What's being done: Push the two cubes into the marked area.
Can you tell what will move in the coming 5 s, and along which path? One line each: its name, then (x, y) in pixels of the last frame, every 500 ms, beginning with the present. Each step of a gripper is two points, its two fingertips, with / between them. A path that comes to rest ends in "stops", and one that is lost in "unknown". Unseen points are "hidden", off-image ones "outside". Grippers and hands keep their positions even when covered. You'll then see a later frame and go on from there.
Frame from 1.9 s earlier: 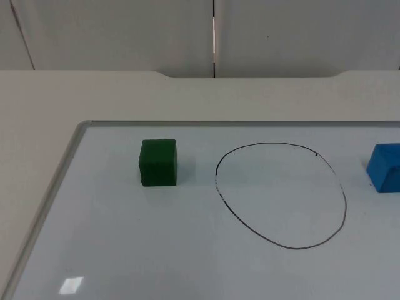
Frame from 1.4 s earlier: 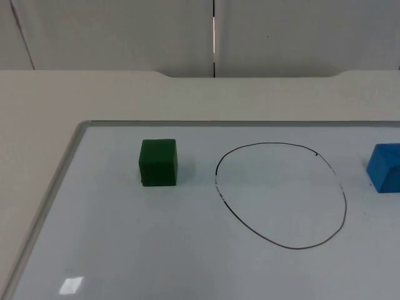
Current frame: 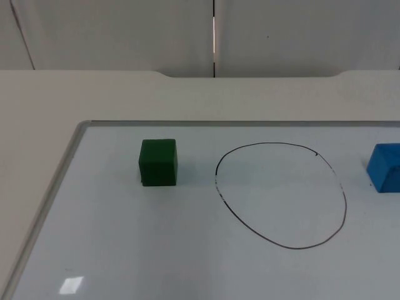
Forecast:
green cube: (158, 163) (158, 163) (158, 163) (158, 163) (158, 163) (158, 163) (158, 163) (158, 163) (159, 163) (164, 163) (175, 164)
robot's left gripper: outside (6, 27)/(7, 27) (80, 63)/(82, 62) (90, 104)/(91, 103) (100, 131)/(102, 131) (112, 144)/(113, 144) (118, 159)/(119, 159) (120, 165)/(121, 165) (141, 164)/(142, 164) (146, 168)/(147, 168) (160, 172)/(161, 172)

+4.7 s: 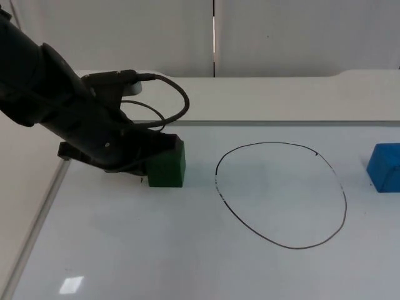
green cube: (166, 164) (181, 164) (186, 165) (195, 167) (205, 169) (216, 171) (221, 172) (229, 172) (248, 175) (252, 176) (260, 178)
robot's left gripper: (148, 171)/(149, 171) (165, 171)/(166, 171) (165, 169)/(166, 169) (179, 165)/(180, 166) (190, 168)/(191, 168) (193, 172)/(194, 173) (201, 176)/(202, 176) (211, 170)/(212, 170) (231, 178)/(232, 178) (233, 176)/(234, 176) (240, 178)/(241, 178)

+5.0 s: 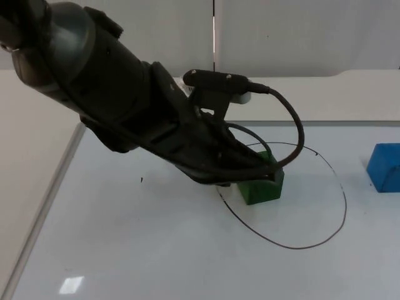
robot's left gripper: (240, 178)/(241, 178) (192, 120)/(193, 120) (107, 19)/(108, 19) outside outside outside outside stops

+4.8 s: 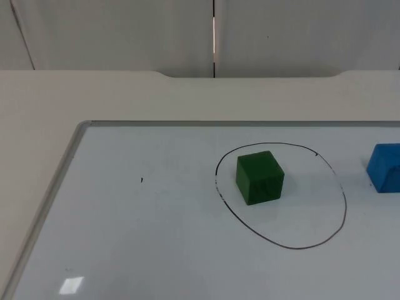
blue cube: (391, 167) (391, 167) (391, 167) (391, 167) (391, 167) (391, 167) (391, 167) (391, 167) (387, 167) (372, 166) (363, 166)

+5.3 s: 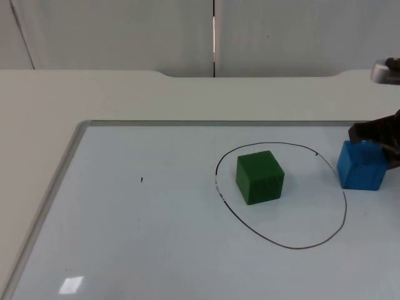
blue cube: (362, 166) (352, 166) (340, 166) (320, 167) (315, 168) (306, 169) stops
robot's right gripper: outside (397, 165)/(397, 165) (388, 162)/(388, 162) (364, 158)/(365, 158) (359, 157)/(359, 157) (351, 158)/(351, 158) outside outside outside stops

